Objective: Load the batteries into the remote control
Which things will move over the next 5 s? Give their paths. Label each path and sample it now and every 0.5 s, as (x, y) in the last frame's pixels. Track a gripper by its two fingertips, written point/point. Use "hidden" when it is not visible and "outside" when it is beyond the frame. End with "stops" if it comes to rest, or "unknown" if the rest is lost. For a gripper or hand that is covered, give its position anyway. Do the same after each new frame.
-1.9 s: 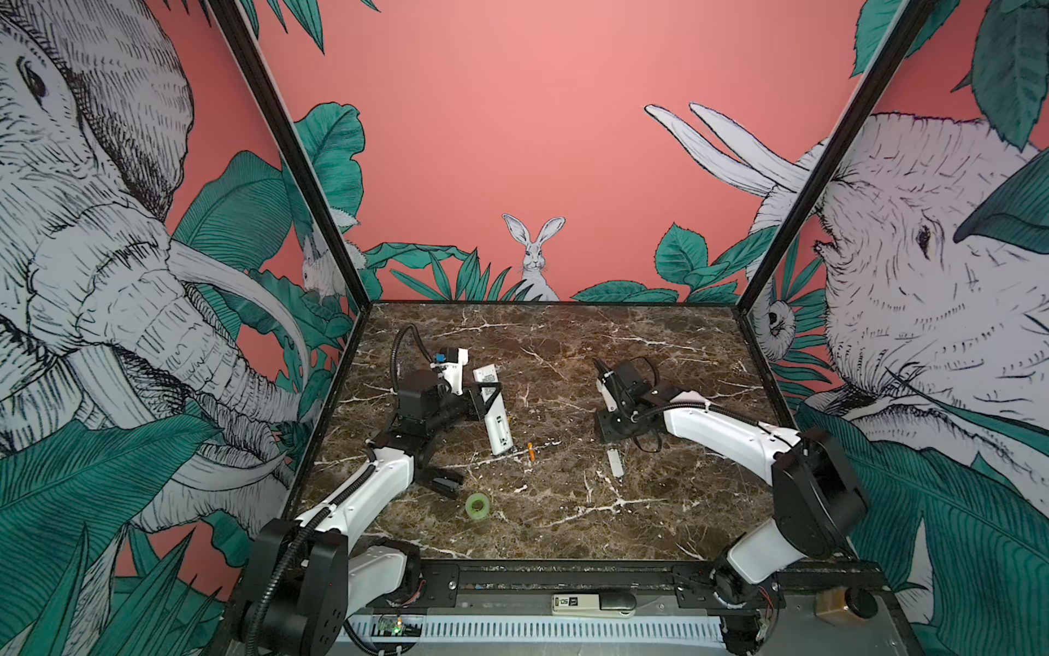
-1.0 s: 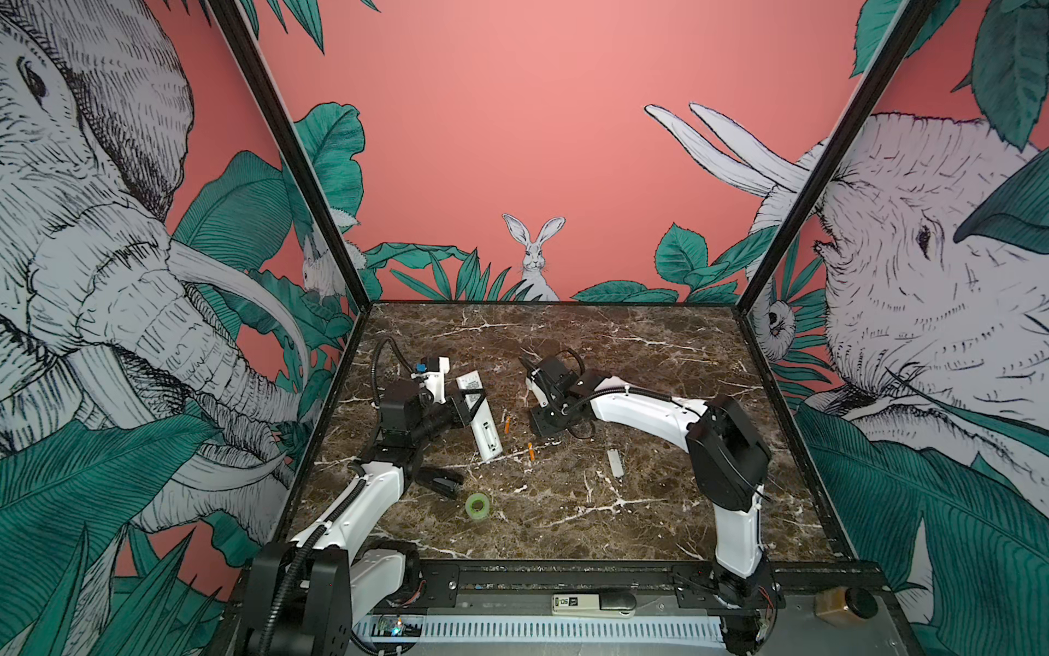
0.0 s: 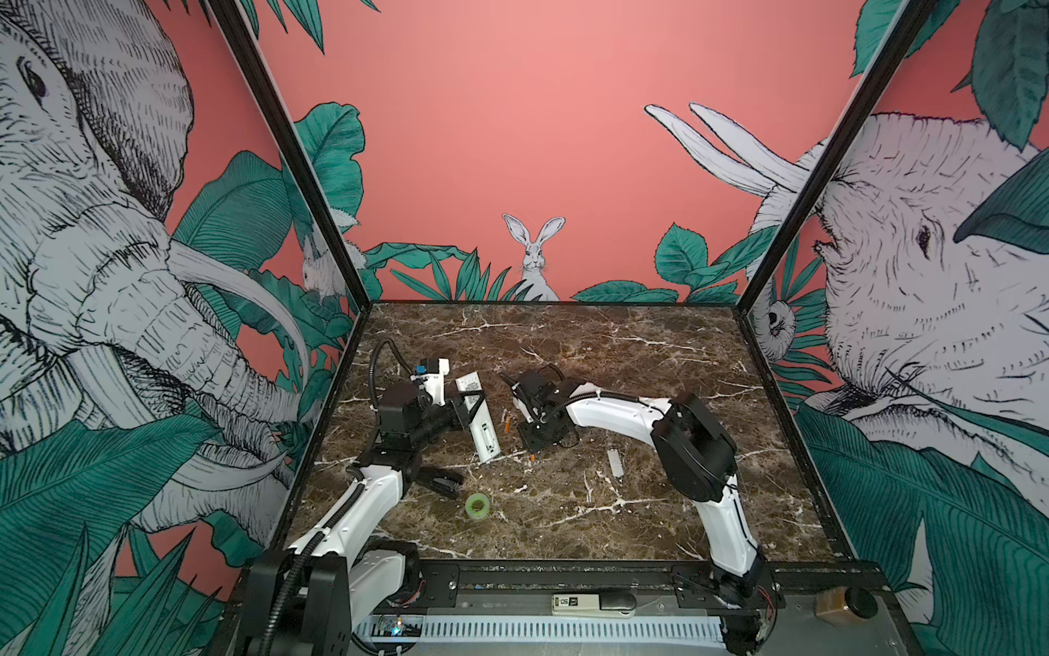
white remote control: (479, 417) (479, 418) (480, 419) (481, 420) (482, 418) (482, 418) (482, 418) (482, 418) (483, 418) (489, 419) (500, 426)
orange battery: (531, 453) (537, 455) (543, 458) (554, 467) (561, 472) hidden hidden hidden hidden hidden (536, 441)
right gripper: (531, 453)/(526, 441) (535, 455)/(530, 445) (539, 457)/(533, 448) (549, 465)/(542, 455) (558, 471)/(549, 461) (563, 477)/(555, 467) (567, 481)/(559, 471) (567, 482)/(561, 474) (564, 480)/(559, 473) (556, 468)/(551, 461) (541, 448)/(536, 440)

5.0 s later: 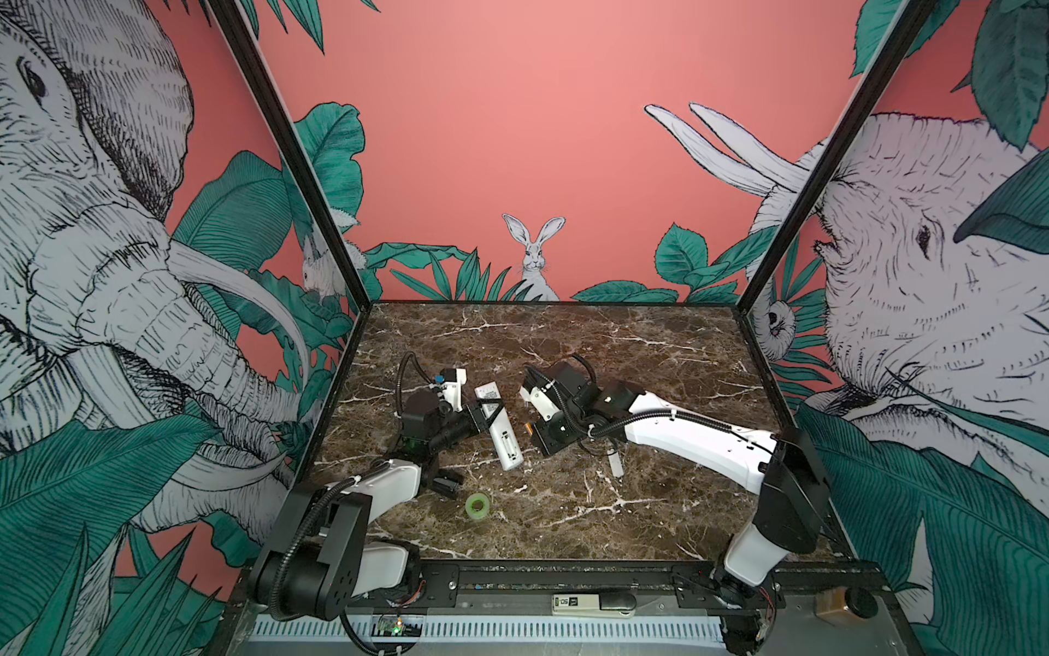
left gripper: (502, 402)/(497, 412) (503, 399)/(498, 408) (506, 400)/(502, 410) (507, 400)/(502, 410) (508, 400)/(503, 410) (508, 402)/(503, 412) (508, 402)/(504, 412) (512, 404)/(507, 414) (519, 406)/(514, 416) stops

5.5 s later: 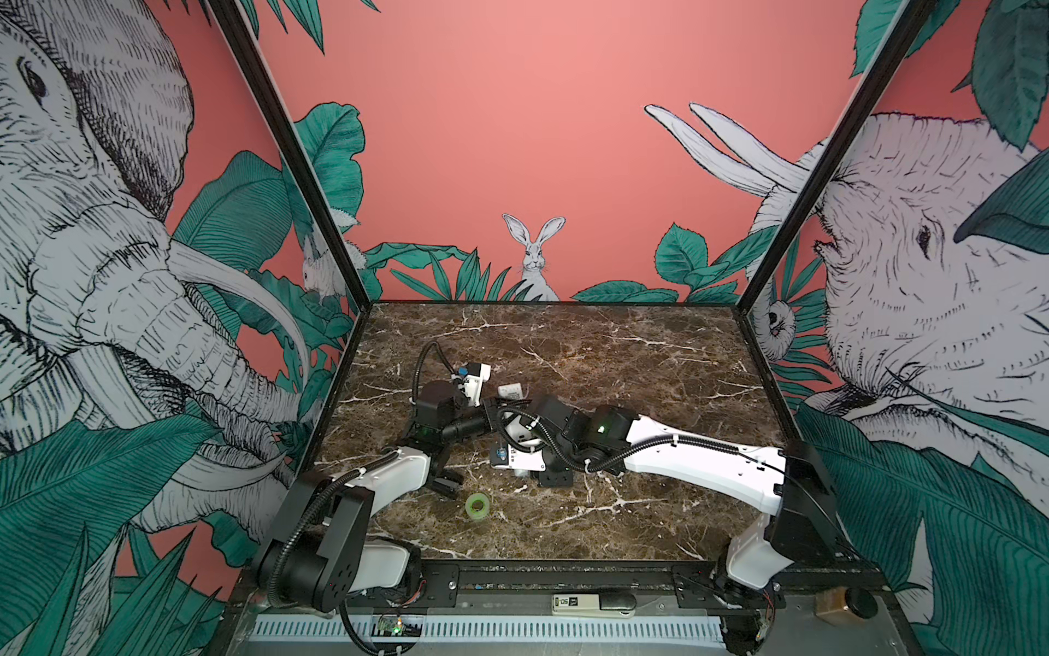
white remote control: (515, 431) (515, 431) (515, 431) (515, 431) (514, 430) (513, 430) (513, 430) (501, 424) (484, 421) (468, 420) (462, 423)
orange battery: hidden hidden hidden hidden hidden hidden hidden (506, 443) (495, 440) (481, 438) (474, 441)
left gripper: (524, 405)/(520, 415) (524, 405)/(520, 415) (524, 405)/(520, 415) (524, 405)/(520, 415) (523, 404)/(518, 414) (522, 403)/(517, 413) (521, 403)/(516, 413) (505, 399)/(500, 409) (485, 396)/(480, 406) (468, 395)/(465, 405) (462, 397)/(459, 407)
right gripper: (528, 464)/(526, 456) (526, 462)/(524, 454) (526, 462)/(524, 454) (524, 462)/(523, 454) (523, 461)/(522, 453) (522, 461)/(520, 453) (521, 461)/(520, 453) (525, 456)/(522, 448) (524, 428)/(519, 419) (518, 415)/(511, 403) (509, 421)/(502, 410)

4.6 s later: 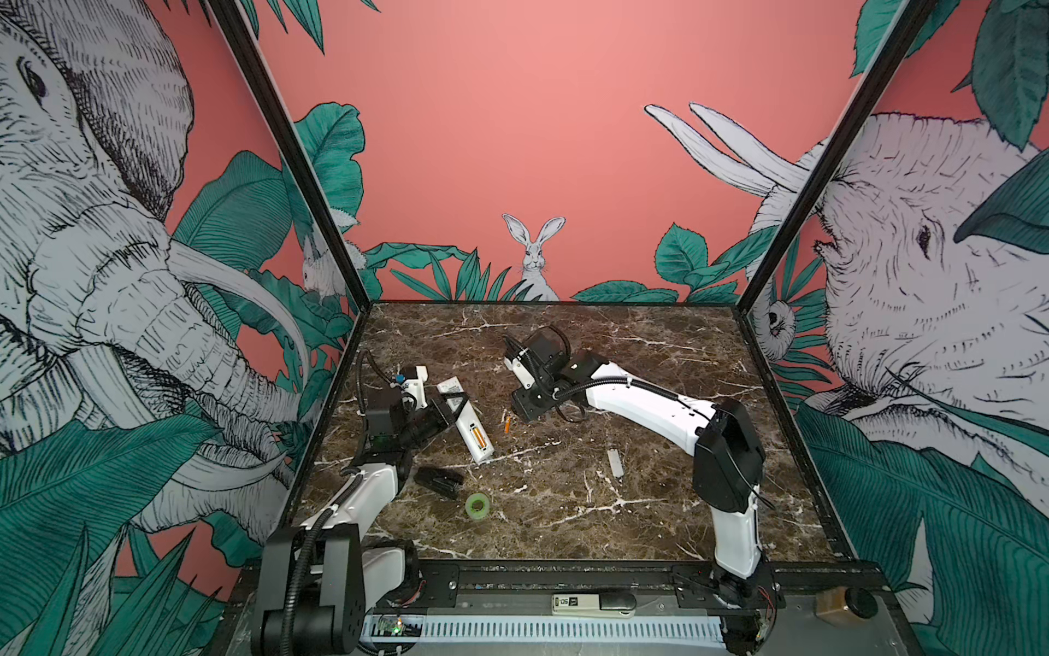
right gripper: (516, 417)/(510, 405) (508, 422)/(501, 411) (505, 430)/(497, 418) (506, 437)/(498, 425) (508, 439)/(500, 428) (508, 438)/(502, 428) (507, 437)/(502, 428) (515, 441)/(510, 433) (547, 458)/(543, 449) (560, 473)/(552, 467) (562, 476)/(552, 471)

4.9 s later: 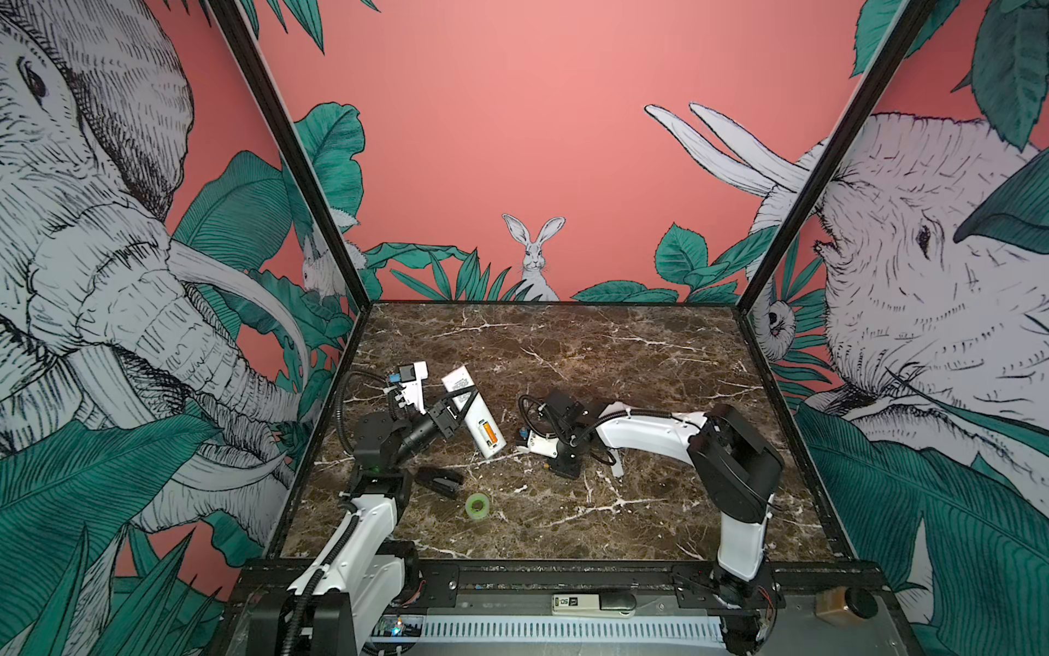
orange battery: hidden hidden hidden hidden (554, 471) (553, 471) (553, 471) (554, 471) (555, 471) hidden (574, 462)
right gripper: (562, 476)/(552, 471) (562, 476)/(552, 471) (557, 474)/(544, 469) (552, 472)/(536, 467) (563, 477)/(543, 465) (565, 474)/(544, 458) (565, 471)/(544, 454) (566, 475)/(546, 460) (566, 477)/(548, 465) (571, 475)/(556, 464) (582, 467)/(564, 459)

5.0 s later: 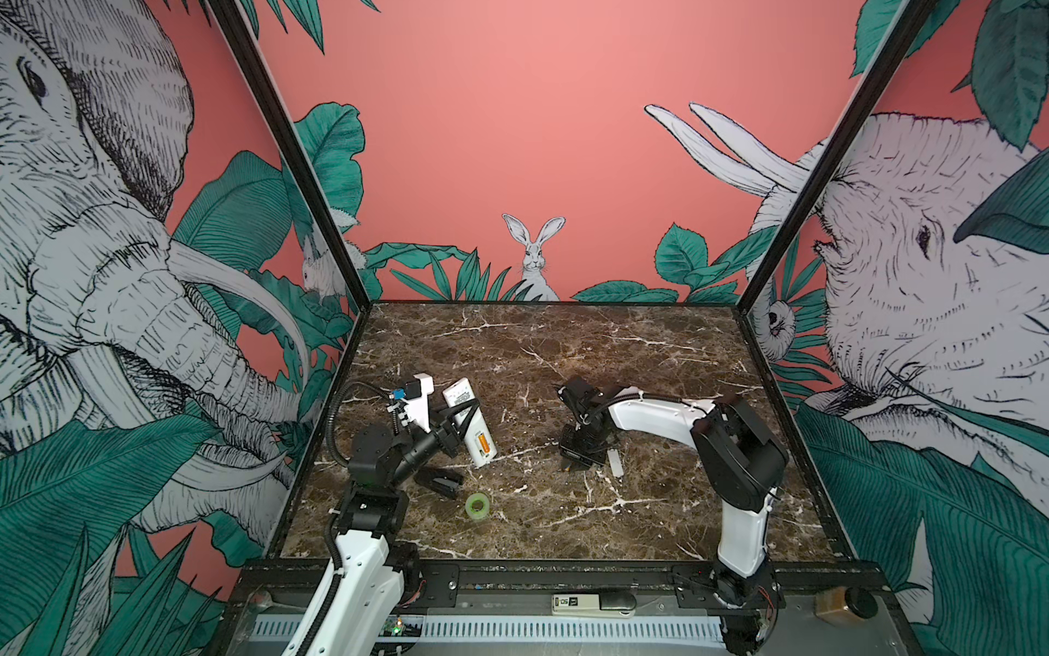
white remote control: (470, 421) (472, 423) (472, 421) (474, 418) (476, 415) (477, 412) (480, 403) (485, 402) stops
orange battery: (482, 444) (483, 444) (484, 442) (485, 439) (487, 436) (490, 433) (493, 425) (498, 421) stops
orange battery: (574, 462) (575, 461) (574, 461) (576, 457) (577, 452) (574, 443) (554, 402) (536, 389) (518, 407) (512, 411) (507, 415)
left gripper: (477, 400)/(472, 410) (479, 400)/(472, 410) (479, 398)/(472, 408) (479, 394)/(473, 404) (480, 390)/(474, 401) (480, 387)/(475, 397) (483, 379)/(479, 390) (488, 376)/(483, 387) stops
right gripper: (582, 467)/(564, 459) (585, 460)/(567, 453) (583, 455)/(568, 449) (583, 453)/(571, 445) (582, 451)/(574, 442) (577, 444)/(570, 433) (556, 399)/(551, 389) (539, 385)/(534, 377) (519, 404)/(513, 396) (514, 408)/(507, 400) (509, 409)/(502, 400)

